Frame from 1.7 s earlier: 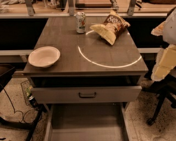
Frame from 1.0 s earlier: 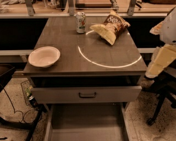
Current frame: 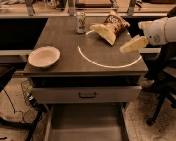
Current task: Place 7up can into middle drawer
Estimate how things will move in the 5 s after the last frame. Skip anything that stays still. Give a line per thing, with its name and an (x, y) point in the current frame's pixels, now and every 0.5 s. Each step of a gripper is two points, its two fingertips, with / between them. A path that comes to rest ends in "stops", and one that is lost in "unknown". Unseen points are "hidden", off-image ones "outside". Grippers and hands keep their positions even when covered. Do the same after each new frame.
silver 7up can: (81, 23) (81, 23) (81, 23) (81, 23) (81, 23) (81, 23) (81, 23) (81, 23) (81, 23) (81, 23) (76, 24)
robot gripper: (121, 51)/(122, 48) (117, 35)/(117, 32) (113, 30)/(114, 27) (104, 29)/(105, 27) (90, 23)/(91, 21) (81, 18)/(82, 16) (75, 17)/(76, 16) (70, 18)/(71, 16) (67, 21)/(68, 19) (66, 24)/(67, 22) (69, 22)/(71, 20)

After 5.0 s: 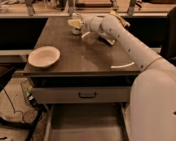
silver 7up can: (76, 24) (74, 24) (73, 25) (75, 23) (80, 21) (90, 21) (100, 29) (109, 41) (115, 54) (121, 67) (130, 81)
robot gripper: (69, 22)/(71, 20) (69, 22)/(71, 19) (68, 22)/(70, 19) (70, 21)/(72, 18) (75, 18)/(78, 15) (84, 18)/(87, 14) (95, 26)/(98, 20) (105, 39)/(109, 31) (112, 52)/(116, 44) (119, 66)/(123, 57) (127, 81)/(132, 71)

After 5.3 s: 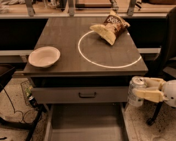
silver 7up can: (137, 91) (141, 109) (138, 125) (133, 124) (124, 123) (114, 123) (104, 123) (102, 124) (100, 126) (99, 127) (98, 127)
robot gripper: (133, 91)/(138, 80) (139, 111)/(142, 97) (136, 131)/(139, 113) (130, 129)/(133, 113) (122, 129)/(124, 113) (112, 129)/(114, 113) (102, 129)/(103, 114) (101, 131)/(101, 116) (99, 132)/(100, 118) (98, 133)/(99, 119) (97, 134)/(98, 120)

